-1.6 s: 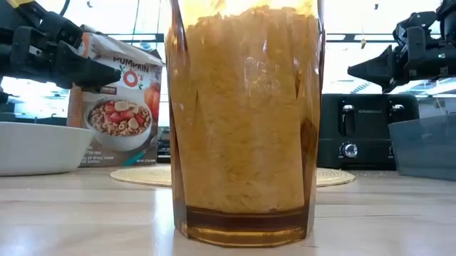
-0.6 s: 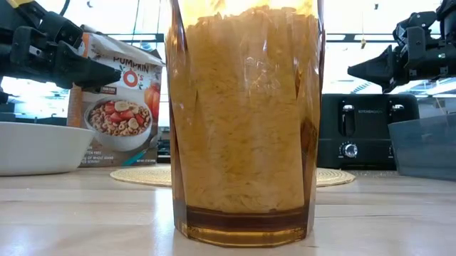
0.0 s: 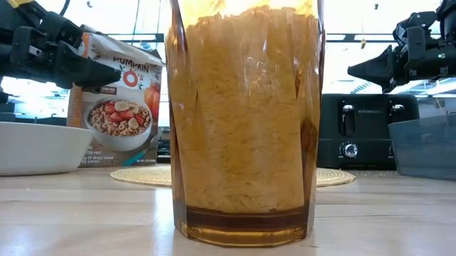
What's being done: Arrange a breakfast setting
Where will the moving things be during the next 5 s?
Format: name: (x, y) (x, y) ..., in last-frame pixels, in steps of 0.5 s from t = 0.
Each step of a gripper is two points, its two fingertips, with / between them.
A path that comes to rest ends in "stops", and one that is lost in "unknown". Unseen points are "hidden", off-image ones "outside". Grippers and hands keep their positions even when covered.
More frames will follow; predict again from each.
robot's left gripper: (121, 78)/(113, 74) (121, 78)/(113, 74) (121, 78)/(113, 73) (121, 78)/(113, 74) (121, 78)/(113, 74) (121, 78)/(113, 74) (121, 78)/(113, 73) (124, 69)/(117, 59) (93, 14)/outside outside outside
robot's right gripper: (344, 70)/(344, 70) (344, 70)/(344, 70) (344, 70)/(344, 70) (344, 70)/(344, 70) (345, 51)/(345, 52) (350, 23)/(350, 24) (319, 11)/(319, 12) outside outside/(269, 1) (264, 0)/(265, 2) outside

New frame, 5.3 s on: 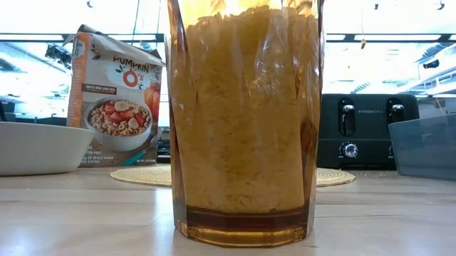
white bowl: (33, 149) (33, 149) (33, 149) (41, 137) (117, 69) hidden hidden hidden hidden hidden hidden
robot's left gripper: outside (50, 100)/(60, 93) (49, 142)/(48, 143) (10, 131)/(9, 131) (109, 81)/(106, 81) (194, 131)/(193, 132) (199, 150)/(198, 151) (199, 150)/(194, 152) (193, 73)/(182, 73) outside outside
robot's right gripper: outside outside outside outside outside outside outside outside outside outside/(258, 6) outside/(236, 12)

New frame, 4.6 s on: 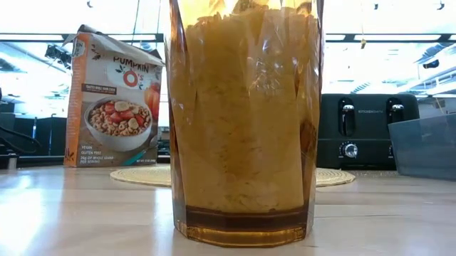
robot's right gripper: outside/(255, 10) (221, 0)/(231, 13) outside/(216, 9) outside/(209, 9) outside/(202, 4) stops

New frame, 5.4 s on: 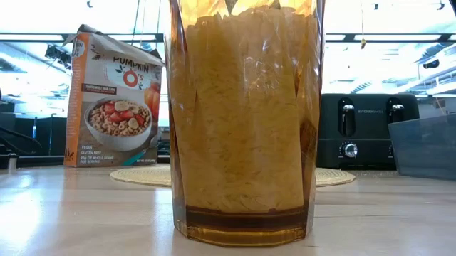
robot's left gripper: outside outside outside outside (156, 28)/(160, 22) (149, 37)/(154, 33) (152, 34)/(157, 30) (149, 20)/(156, 12) (135, 48)/(144, 43) (141, 58)/(148, 53) (141, 51)/(149, 45)
robot's right gripper: outside/(201, 3) outside/(201, 3) outside/(201, 4) outside/(201, 4) outside/(201, 3) outside outside/(183, 3) outside/(188, 4) stops

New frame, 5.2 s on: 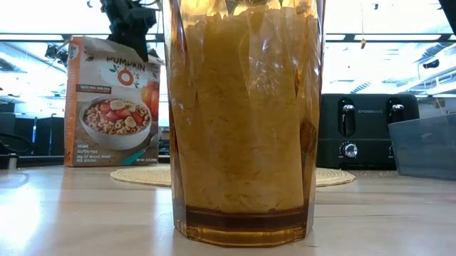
Pumpkin O's cereal box: (113, 104) (117, 105) (117, 105) (117, 105) (117, 105) (118, 105) (118, 105) (118, 105) (122, 91) (138, 64) (151, 48)
robot's left gripper: (139, 65)/(146, 61) (140, 70)/(140, 70) (140, 70)/(140, 70) (140, 70)/(140, 70) (140, 70)/(140, 70) (140, 70)/(140, 70) (140, 70)/(140, 70) (137, 70)/(137, 69) (137, 56)/(137, 56) (148, 19)/(148, 19) (156, 5)/(156, 5)
robot's right gripper: outside/(188, 4) outside/(188, 4) outside/(188, 4) outside/(190, 5) outside/(197, 14) (202, 9)/(205, 22) (200, 0)/(202, 14) (191, 6)/(199, 23) (198, 51)/(207, 60) (192, 41)/(202, 53) (190, 33)/(197, 49)

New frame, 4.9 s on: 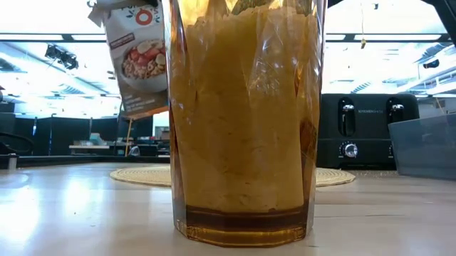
Pumpkin O's cereal box: (149, 50) (159, 43) (158, 38) (184, 27) hidden (306, 14) (349, 34) (349, 41) (336, 21) (321, 15) (305, 9)
robot's left gripper: (156, 6)/(156, 6) outside outside outside outside outside outside outside outside stops
robot's right gripper: (190, 32)/(197, 49) (194, 45)/(199, 59) (189, 41)/(194, 51) (205, 33)/(209, 43) outside/(248, 6) outside outside outside outside outside outside

